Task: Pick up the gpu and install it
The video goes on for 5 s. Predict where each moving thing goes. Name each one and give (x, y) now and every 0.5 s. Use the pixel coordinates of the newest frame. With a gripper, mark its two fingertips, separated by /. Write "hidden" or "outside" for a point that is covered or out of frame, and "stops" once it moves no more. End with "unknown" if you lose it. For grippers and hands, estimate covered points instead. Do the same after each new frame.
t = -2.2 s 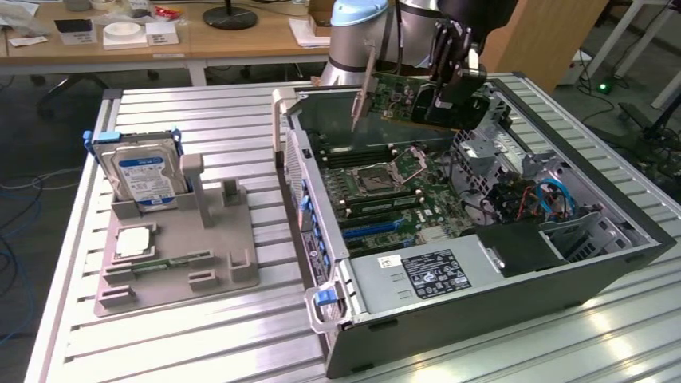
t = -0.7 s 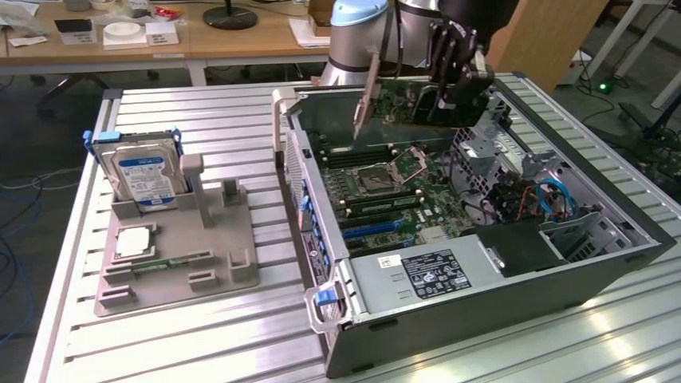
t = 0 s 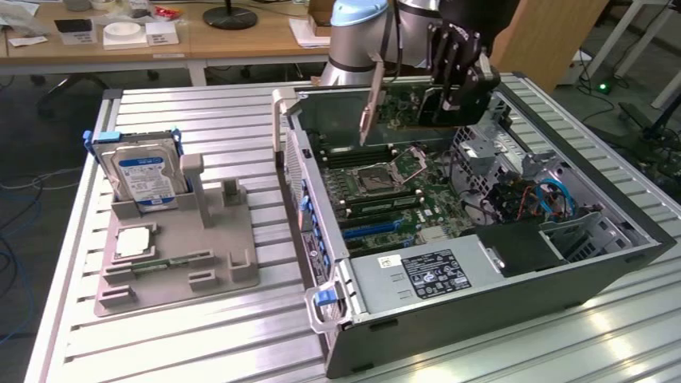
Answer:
graphics card: (429, 105) (431, 108) (432, 111) (432, 114) (432, 117) (431, 120) (430, 123) (430, 125) (429, 127) stops
gripper: (434, 112)/(439, 121) (436, 113)/(442, 122) (435, 117)/(441, 126) (435, 120)/(440, 128) (435, 121)/(441, 130) (434, 124)/(440, 133) (433, 127)/(439, 135) (432, 129)/(438, 138) stops

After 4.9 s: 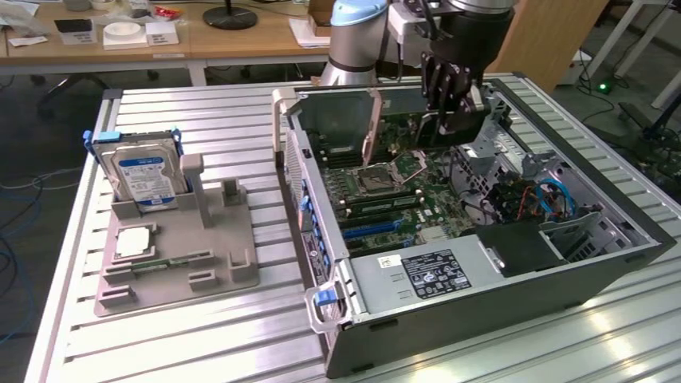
graphics card: (428, 130) (428, 131) (427, 134) (425, 137) (421, 142) (417, 146) (413, 151) (409, 155) (404, 160) (399, 165) (394, 169)
gripper: (432, 134)/(437, 143) (431, 135)/(437, 144) (431, 138)/(436, 147) (430, 141)/(435, 150) (428, 146)/(433, 155) (423, 151)/(428, 160) (418, 155)/(423, 164) (417, 158)/(422, 167) (414, 162)/(419, 171) (406, 167)/(410, 176) (400, 171)/(404, 180)

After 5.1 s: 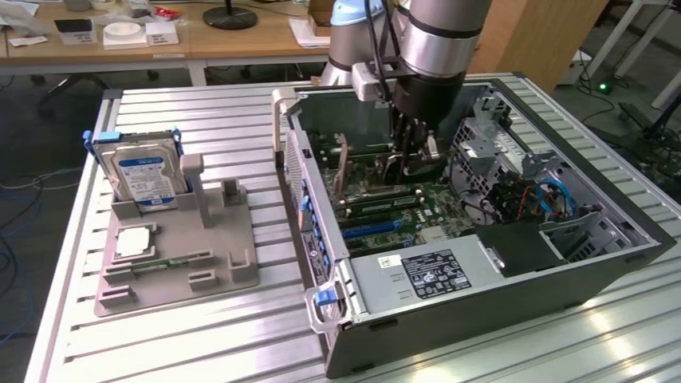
graphics card: (393, 170) (390, 175) (388, 180) (386, 185) (384, 189) (382, 193) (380, 197) (379, 200) (378, 204) stops
gripper: (399, 172)/(403, 181) (399, 176)/(403, 185) (399, 183)/(403, 192) (395, 188)/(399, 197) (393, 194)/(397, 203) (390, 198)/(394, 208) (387, 200)/(391, 210) (386, 202)/(389, 212) (386, 206)/(390, 215) stops

